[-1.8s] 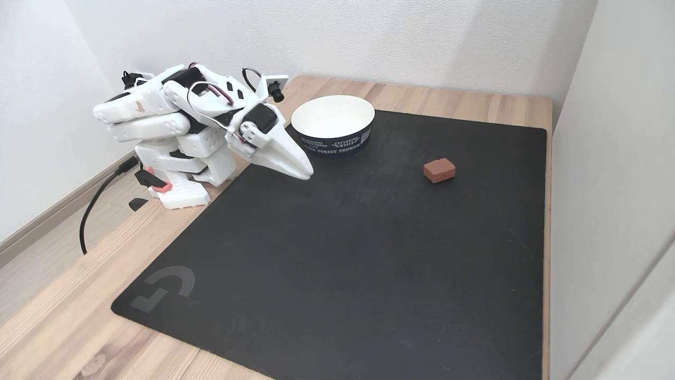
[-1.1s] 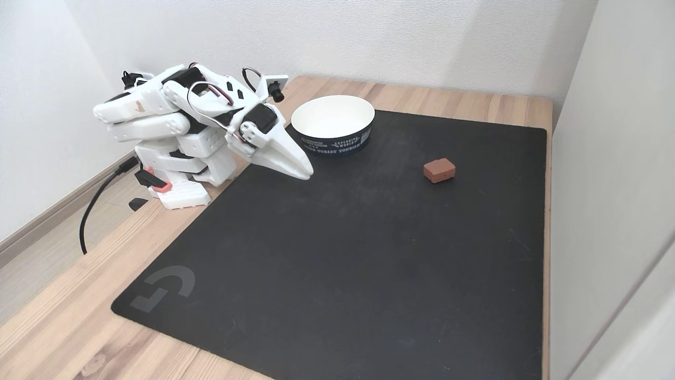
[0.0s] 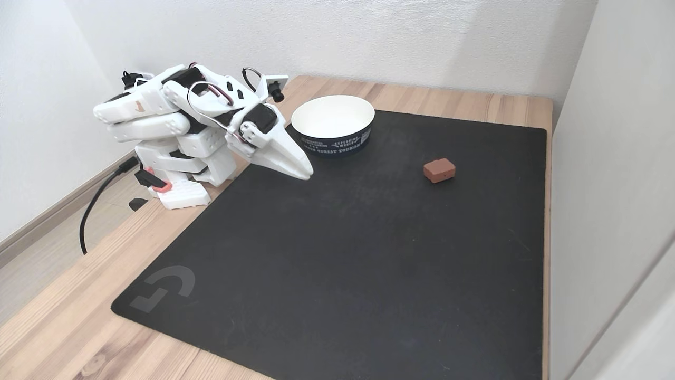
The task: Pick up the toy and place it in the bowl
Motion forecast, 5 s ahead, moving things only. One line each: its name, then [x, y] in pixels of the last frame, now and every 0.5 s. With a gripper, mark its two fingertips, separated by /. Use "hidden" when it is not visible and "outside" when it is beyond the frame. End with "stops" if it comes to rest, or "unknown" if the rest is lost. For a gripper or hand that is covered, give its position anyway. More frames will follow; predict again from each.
gripper: [306, 181]/[306, 181] [306, 181]/[306, 181] [303, 172]/[303, 172] [322, 147]/[323, 147] [377, 137]/[377, 137] [419, 141]/[419, 141] [440, 146]/[440, 146] [445, 157]/[445, 157] [445, 155]/[445, 155] [446, 152]/[446, 152] [429, 163]/[425, 156]

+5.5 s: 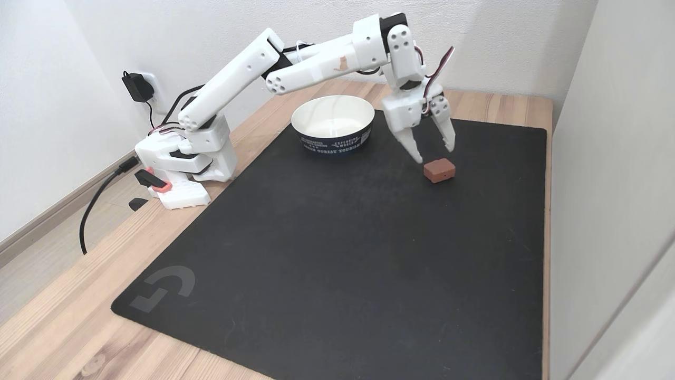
small brown toy block: [439, 170] [439, 170] [439, 170] [437, 170] [434, 171] [429, 163] [426, 113] [406, 86] [364, 94] [350, 108] [345, 121]
gripper: [426, 164]/[420, 155] [423, 165]/[414, 150] [416, 182]/[408, 166] [417, 191]/[409, 175] [417, 193]/[413, 184] [417, 192]/[415, 188] [435, 128]/[432, 125] [403, 88]/[399, 86] [357, 103]/[355, 100] [340, 124]/[337, 121] [340, 124]/[335, 118]

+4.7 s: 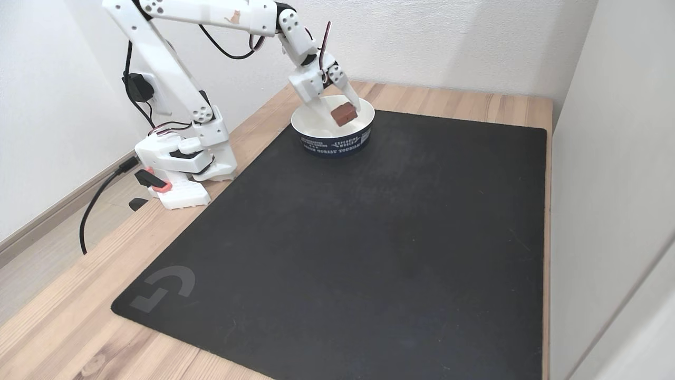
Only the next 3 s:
small brown toy block: [344, 114] [345, 125] stops
gripper: [340, 124]/[337, 121] [339, 125]/[334, 118] [356, 83]/[356, 83] [316, 126]/[316, 126] [306, 161]/[306, 161] [304, 184]/[304, 183] [304, 184]/[304, 183]

